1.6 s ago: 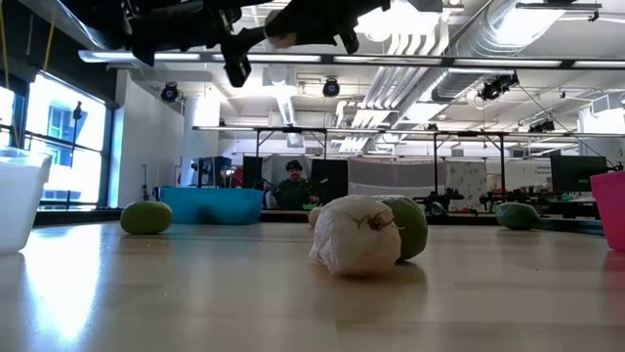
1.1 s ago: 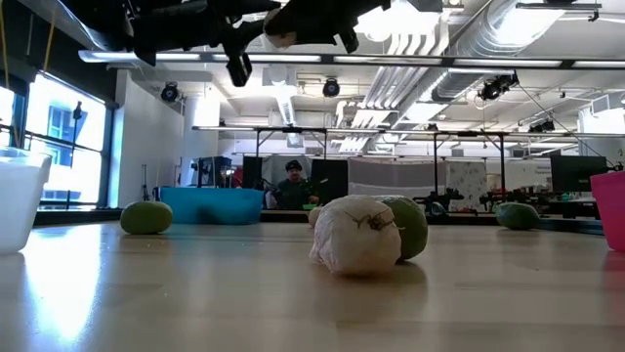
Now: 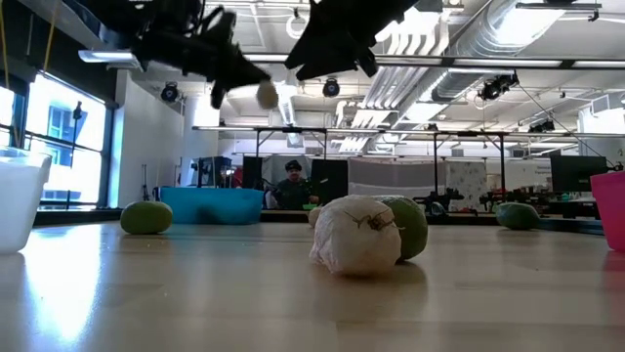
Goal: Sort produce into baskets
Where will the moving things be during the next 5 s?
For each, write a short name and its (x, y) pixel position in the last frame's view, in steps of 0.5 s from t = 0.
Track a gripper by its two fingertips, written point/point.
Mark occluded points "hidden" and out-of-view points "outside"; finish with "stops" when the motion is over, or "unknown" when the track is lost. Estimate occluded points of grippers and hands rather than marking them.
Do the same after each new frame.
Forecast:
small garlic bulb: (267, 94) (235, 149) (217, 182) hidden hidden hidden hidden hidden hidden hidden hidden
round garlic bulb: (356, 235) (356, 235) (356, 235) (356, 235) (356, 235) (356, 235) (356, 235) (356, 235) (356, 235) (351, 232) (338, 224)
robot's left gripper: (272, 74)/(272, 74) (228, 145)/(228, 145) (223, 177)/(225, 177) (221, 161)/(227, 159) (238, 120)/(239, 120) (252, 93)/(252, 93) (237, 83)/(237, 83) (233, 83)/(233, 83) (228, 92)/(228, 92) (225, 99)/(225, 99) (220, 108)/(220, 108)
robot's right gripper: (289, 68)/(299, 78) (296, 78)/(297, 79) (298, 84)/(298, 84) (302, 89)/(302, 89) (308, 93)/(308, 93) (319, 84)/(319, 84) outside/(365, 7) (335, 79)/(361, 127) (346, 134)/(356, 154) (352, 202)/(352, 206) (345, 245)/(346, 241)

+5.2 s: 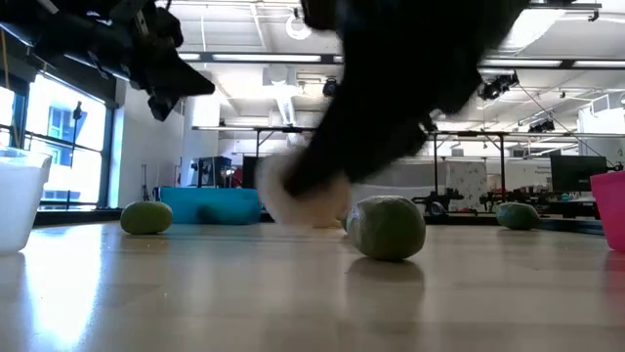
round garlic bulb: (303, 189) (223, 95) (248, 128) (252, 164) (247, 177) hidden hidden hidden hidden hidden hidden
pointed garlic bulb: (323, 218) (323, 218) (323, 218) (323, 218) (323, 218) (323, 218) (323, 218) (323, 218) (322, 218) (301, 198) (254, 116)
robot's left gripper: (216, 94)/(216, 94) (195, 54)/(195, 54) (178, 56)/(178, 56) (177, 67)/(177, 67) (176, 72)/(176, 72) (176, 73)/(176, 73) (177, 72)/(177, 72) (177, 72)/(177, 72) (177, 72)/(177, 72) (186, 65)/(186, 65) (202, 42)/(202, 40)
robot's right gripper: (302, 194)/(310, 201) (221, 97)/(232, 105) (242, 128)/(249, 132) (246, 163)/(253, 165) (242, 174)/(250, 178) (235, 173)/(251, 181) (239, 145)/(251, 153) (319, 188)/(325, 190) (335, 221)/(339, 219) (333, 224)/(333, 224) (247, 119)/(247, 119)

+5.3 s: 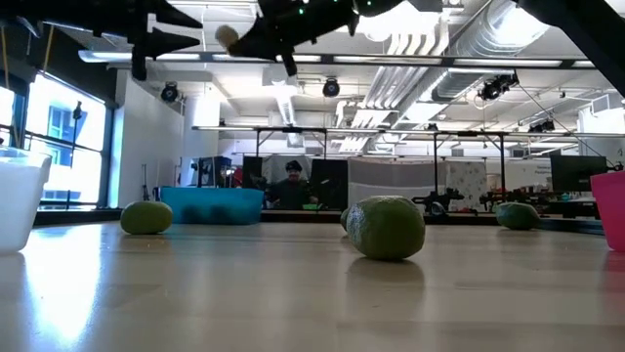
pointed garlic bulb: (229, 38) (216, 24) (214, 24) (203, 67) (198, 140) (202, 176) (203, 182) hidden hidden hidden hidden
robot's left gripper: (201, 41)/(203, 29) (219, 35)/(225, 11) (222, 29)/(225, 19) (213, 48)/(216, 42) (203, 144)/(209, 141) (207, 175)/(213, 173) (205, 176)/(218, 170) (211, 128)/(211, 127) (195, 98)/(195, 97) (188, 87)/(188, 87) (189, 91)/(189, 91)
robot's right gripper: (231, 53)/(232, 53) (219, 35)/(219, 35) (219, 36)/(219, 37) (224, 46)/(234, 59) (232, 59)/(243, 73) (232, 60)/(244, 73) (232, 59)/(244, 74) (259, 112)/(260, 112) (266, 153)/(266, 153) (308, 123)/(311, 128) (328, 118)/(328, 118)

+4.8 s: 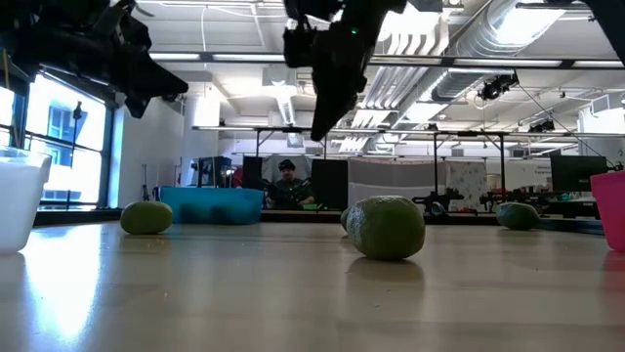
green lime: (358, 219) (358, 219) (358, 219) (339, 220) (339, 220) (339, 220) (343, 220) (317, 191) (205, 87) (96, 48) (19, 76)
robot's left gripper: (188, 89)/(188, 89) (187, 101)/(187, 101) (188, 113)/(188, 112) (188, 112)/(188, 111) (188, 112)/(188, 111) (188, 112)/(188, 111) (188, 112)/(188, 111) (187, 116)/(187, 115) stops
robot's right gripper: (318, 137)/(318, 137) (380, 143)/(380, 144) (368, 167)/(364, 174) (377, 221)/(367, 218) (345, 198)/(354, 207) (331, 192)/(365, 203) (327, 223)/(360, 231) (322, 209)/(336, 215) (211, 73)/(226, 91) (41, 37)/(76, 63) outside/(14, 80)

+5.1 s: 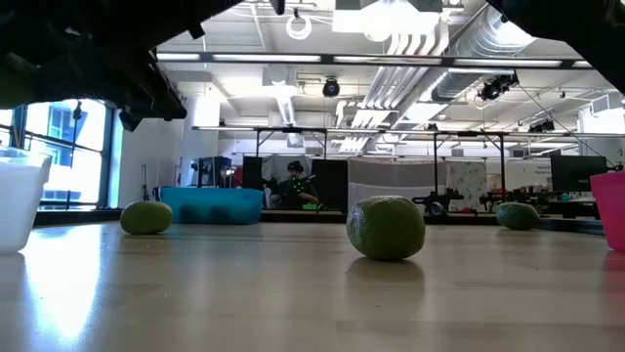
green lime: (4, 82) (3, 115) hidden hidden hidden hidden hidden hidden hidden hidden hidden
green lime: (386, 228) (386, 228) (386, 228) (386, 228) (386, 228) (386, 228) (386, 228) (386, 228) (386, 228) (341, 210) (234, 126)
robot's left gripper: (187, 116)/(187, 116) (187, 117)/(187, 116) (186, 118)/(186, 117) (183, 122)/(183, 121) (182, 123)/(182, 123) stops
robot's right gripper: outside/(12, 92) outside/(14, 128) outside/(21, 102) (93, 107)/(94, 107) (214, 94)/(214, 94) (429, 74)/(429, 74) (422, 76)/(422, 76) (389, 113)/(407, 131) (374, 174)/(422, 193) (368, 220)/(402, 229) (167, 63)/(190, 89)

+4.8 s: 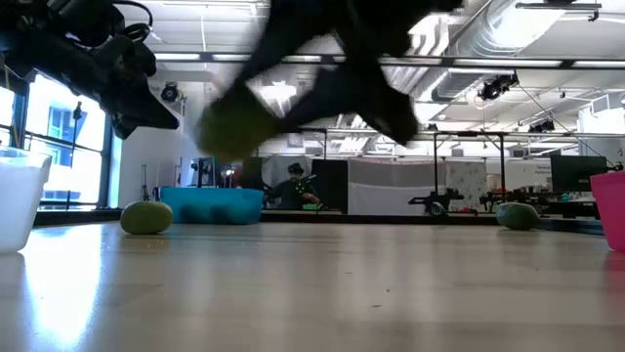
robot's left gripper: (179, 127)/(179, 127) (179, 126)/(179, 125) (179, 126)/(179, 126) (179, 126)/(179, 126) (179, 126)/(179, 126) (180, 127)/(180, 127) (180, 127)/(180, 126) (180, 127)/(180, 127) (179, 128)/(179, 127) (180, 138)/(180, 137) (184, 147)/(184, 147)
robot's right gripper: (247, 132)/(269, 153) outside outside outside outside (48, 87)/(51, 88) (94, 140)/(94, 140) (89, 169)/(89, 169) (188, 181)/(188, 181) (372, 172)/(372, 172) (488, 180)/(488, 180)

